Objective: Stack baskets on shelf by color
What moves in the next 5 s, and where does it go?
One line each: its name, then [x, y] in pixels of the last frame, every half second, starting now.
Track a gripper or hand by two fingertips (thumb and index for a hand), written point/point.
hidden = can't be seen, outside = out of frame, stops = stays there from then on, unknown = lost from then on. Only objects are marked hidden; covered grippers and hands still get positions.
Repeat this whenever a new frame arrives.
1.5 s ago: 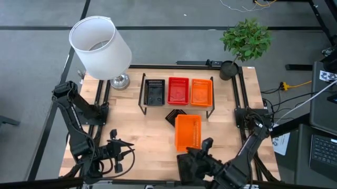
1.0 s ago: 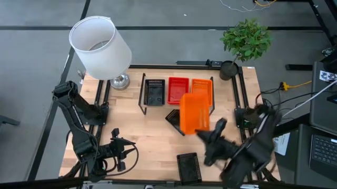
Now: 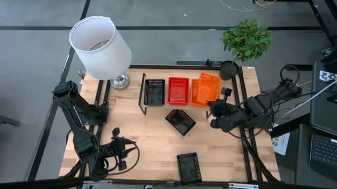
orange plastic basket: [209, 88] [207, 89] [204, 90] [202, 93] stops
black plastic basket: [180, 122] [180, 122] [180, 122] [180, 122] [180, 122] [180, 122] [180, 122] [180, 122] [178, 126] [175, 132] [167, 133]
robot's left gripper: [137, 144]/[138, 148] [138, 144]/[139, 147] [138, 144]/[139, 147] [138, 144]/[139, 147] [138, 144]/[139, 147] [138, 144]/[139, 147] [138, 144]/[139, 147] [138, 144]/[138, 148] [138, 144]/[138, 148] [145, 145]/[145, 149] [159, 147]/[159, 151]
robot's right gripper: [207, 103]/[207, 102] [202, 102]/[202, 102] [202, 104]/[202, 103] [202, 105]/[203, 100] [204, 129]/[203, 123] [193, 144]/[193, 139] [176, 138]/[177, 133] [181, 129]/[183, 127] [170, 142]/[172, 139] [174, 149]/[175, 145] [193, 139]/[195, 136]

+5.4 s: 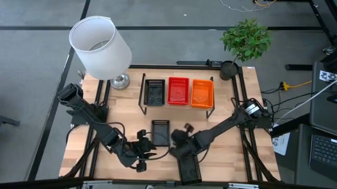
black plastic basket: [161, 133] [159, 133] [157, 133] [156, 135] [155, 138] [155, 129] [154, 103] [154, 90] stops
robot's left gripper: [157, 151]/[157, 155] [152, 148]/[152, 153] [155, 147]/[155, 152] [156, 145]/[156, 150] [155, 154]/[155, 154] [152, 133]/[152, 133] [150, 103]/[150, 103] [154, 104]/[154, 104] [155, 102]/[155, 103] [156, 105]/[156, 109] [147, 136]/[147, 141]
robot's right gripper: [173, 138]/[175, 136] [186, 147]/[188, 144] [206, 151]/[208, 148] [206, 151]/[208, 148] [206, 152]/[208, 149] [206, 152]/[208, 149] [206, 152]/[208, 149] [206, 152]/[208, 149] [206, 153]/[208, 150] [206, 154]/[208, 151] [208, 179]/[209, 176]

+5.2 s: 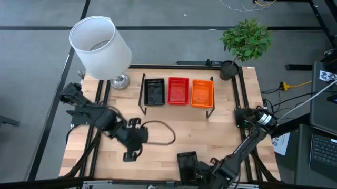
black plastic basket: [189, 167] [172, 162] [158, 157] [154, 152] [149, 147] [147, 145] [147, 145] [160, 140] [166, 135] [161, 136] [160, 136]
robot's left gripper: [144, 142]/[143, 147] [139, 148]/[138, 153] [138, 149]/[137, 154] [139, 147]/[138, 152] [140, 146]/[139, 152] [139, 169]/[138, 174] [141, 165]/[141, 169] [147, 140]/[148, 144] [148, 149]/[149, 154] [141, 153]/[142, 158] [150, 148]/[150, 153]
robot's right gripper: [203, 181]/[204, 178] [176, 155]/[178, 152] [179, 156]/[180, 153] [171, 176]/[172, 173] [156, 159]/[157, 156] [188, 164]/[189, 161] [196, 164]/[198, 161] [195, 162]/[196, 159] [190, 155]/[192, 152] [172, 144]/[174, 142] [186, 154]/[188, 151]

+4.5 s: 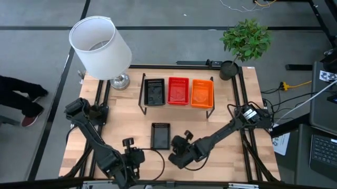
black plastic basket: [161, 136] [160, 136] [160, 136] [160, 136] [159, 136] [157, 121] [154, 104] [152, 86] [152, 88] [153, 90] [154, 91]
robot's left gripper: [141, 153]/[142, 158] [150, 148]/[150, 153] [158, 146]/[158, 152] [161, 147]/[161, 153] [156, 157]/[156, 157] [149, 112]/[149, 112] [149, 97]/[149, 97] [153, 100]/[153, 100] [154, 103]/[154, 103] [155, 98]/[156, 102] [155, 96]/[156, 100]
robot's right gripper: [172, 144]/[174, 142] [186, 154]/[188, 151] [211, 161]/[213, 157] [212, 161]/[214, 158] [212, 162]/[214, 158] [211, 163]/[213, 160] [212, 175]/[215, 172] stops

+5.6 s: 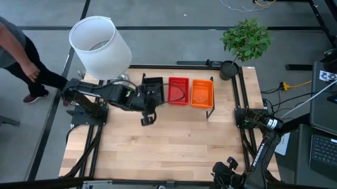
human hand: [39, 71]/[37, 77] [31, 76]/[28, 81] [38, 76]/[35, 82] [33, 89]/[30, 94] [19, 109]/[17, 115] [6, 130]/[4, 135] outside outside outside outside outside
robot's left gripper: [155, 103]/[156, 107] [148, 120]/[149, 125] [147, 105]/[148, 109] [148, 109]/[149, 113] [138, 118]/[139, 122] [134, 121]/[135, 126] [137, 123]/[137, 125] [135, 123]/[134, 125] [134, 122]/[133, 124] [136, 116]/[135, 118] [136, 116]/[135, 118]
robot's right gripper: [211, 173]/[213, 170] [202, 145]/[204, 142] [201, 138]/[204, 136] [203, 141]/[205, 138] [206, 123]/[208, 120] [217, 145]/[216, 142] [218, 144]/[216, 141] [220, 138]/[219, 134] [221, 133]/[220, 129] [228, 145]/[225, 142] [230, 143]/[227, 140]

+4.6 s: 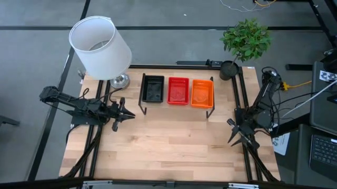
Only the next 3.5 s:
robot's right gripper: [230, 146]/[227, 143] [228, 140]/[226, 137] [225, 136]/[223, 133] [219, 131]/[217, 128] [218, 130]/[217, 127] [215, 123]/[213, 120] stops

